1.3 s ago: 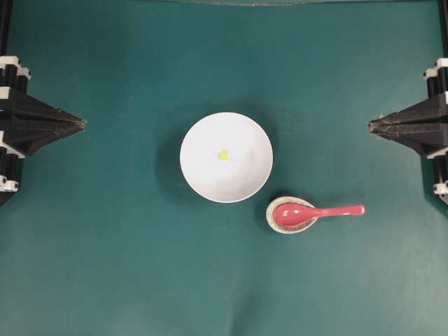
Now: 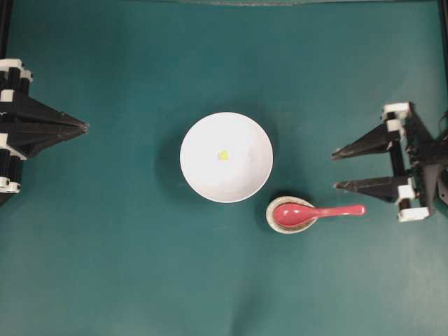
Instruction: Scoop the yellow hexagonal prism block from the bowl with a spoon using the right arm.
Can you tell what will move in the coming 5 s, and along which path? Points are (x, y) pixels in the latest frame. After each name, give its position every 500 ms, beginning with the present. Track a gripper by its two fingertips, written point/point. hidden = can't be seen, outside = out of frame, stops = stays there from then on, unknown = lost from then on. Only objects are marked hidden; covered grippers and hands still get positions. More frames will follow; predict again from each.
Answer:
red spoon: (314, 213) (314, 213) (314, 213) (314, 213) (314, 213) (314, 213) (314, 213) (309, 206) (294, 183) (275, 156) (260, 151)
robot's right gripper: (344, 197)/(336, 149) (335, 216)/(328, 172) (333, 232)/(327, 190) (331, 233)/(326, 192) (331, 232)/(326, 192) (330, 232)/(325, 194) (328, 225)/(326, 200) (327, 217)/(325, 192) (309, 195)/(307, 169) (290, 161)/(290, 136) (269, 159)/(269, 135)

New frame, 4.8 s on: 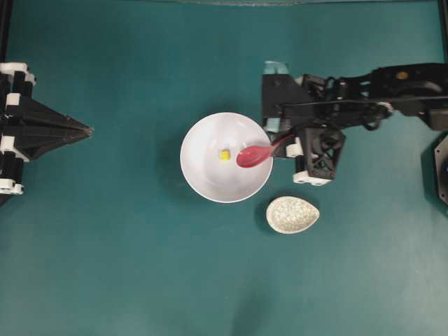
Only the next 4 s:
red spoon: (264, 151) (254, 152) (242, 148) (229, 147) (224, 145) (222, 143) (222, 138) (229, 125) (248, 116)
yellow hexagonal block: (223, 155) (223, 155) (214, 154) (198, 153) (194, 150) (192, 147) (191, 140) (195, 123) (221, 113)
robot's right gripper: (277, 161)/(276, 136) (266, 160)/(265, 137) (253, 157)/(253, 133) (238, 157)/(238, 133) (233, 155)/(234, 130) (229, 152)/(229, 128) (232, 152)/(233, 127) (246, 138)/(248, 107) (263, 133)/(266, 102)

